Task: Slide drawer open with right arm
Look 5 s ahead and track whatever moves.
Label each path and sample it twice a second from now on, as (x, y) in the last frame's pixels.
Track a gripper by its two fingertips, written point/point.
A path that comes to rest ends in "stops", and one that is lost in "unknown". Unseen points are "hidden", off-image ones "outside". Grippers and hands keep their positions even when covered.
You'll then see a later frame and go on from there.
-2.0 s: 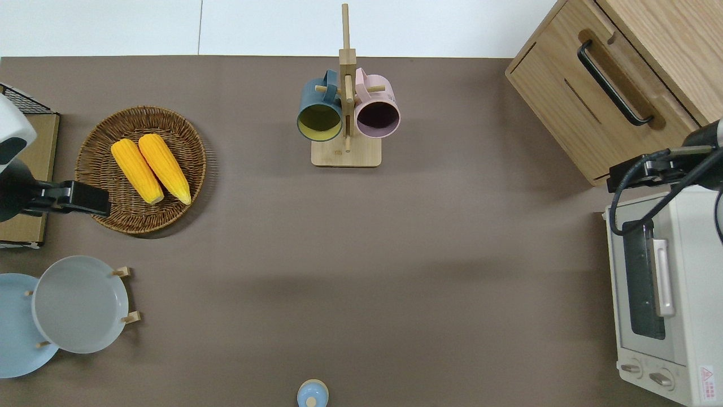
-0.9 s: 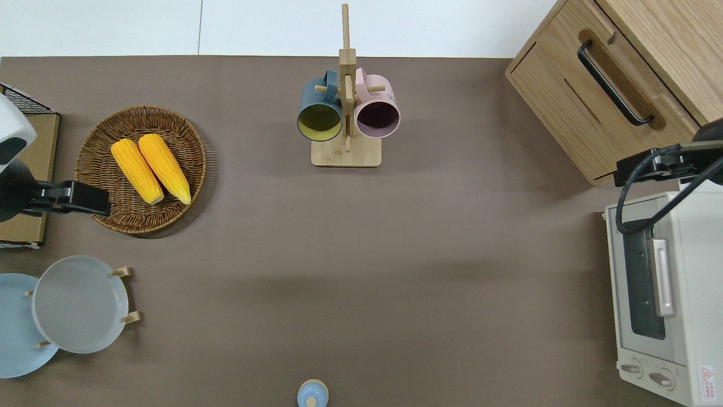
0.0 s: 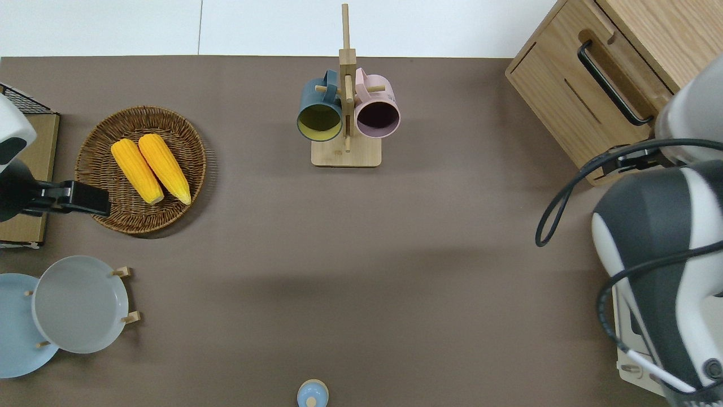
wooden drawer with black handle: (673, 47) (673, 47) (673, 47) (673, 47) (673, 47) (673, 47) (665, 52) (650, 62) (635, 71) (605, 93) (583, 108)
small green packet: hidden hidden hidden hidden hidden hidden hidden hidden (609, 110) (578, 129) (556, 145)
robot's right gripper: (701, 148)/(627, 163) (677, 112)/(606, 141) (642, 98)/(585, 128) (620, 93)/(577, 121) (624, 76)/(589, 104) (650, 61)/(614, 90) (634, 68)/(619, 80) (625, 73)/(618, 79) (582, 102)/(576, 107) (544, 128)/(539, 133) (517, 148)/(513, 152)

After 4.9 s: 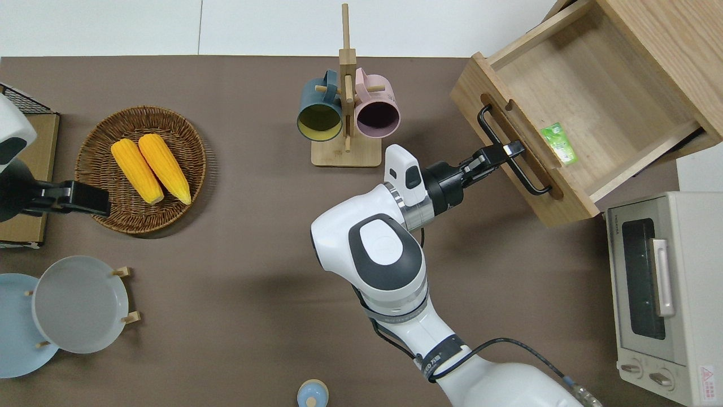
wooden drawer with black handle: (585, 106) (579, 111) (573, 115) stops
small green packet: (558, 144) (551, 149) (545, 154) (542, 157) (542, 157) (542, 157) (542, 157) (542, 157) (542, 157) (542, 157) hidden
robot's right gripper: (523, 144)/(518, 148) (515, 149)/(510, 153) (511, 152)/(506, 156) (508, 153)/(502, 159) (514, 146)/(492, 165) (507, 148)/(486, 165) (482, 155)/(463, 170) (475, 165)/(447, 178) (478, 168)/(441, 180) (516, 169)/(461, 178) (564, 164)/(495, 167)

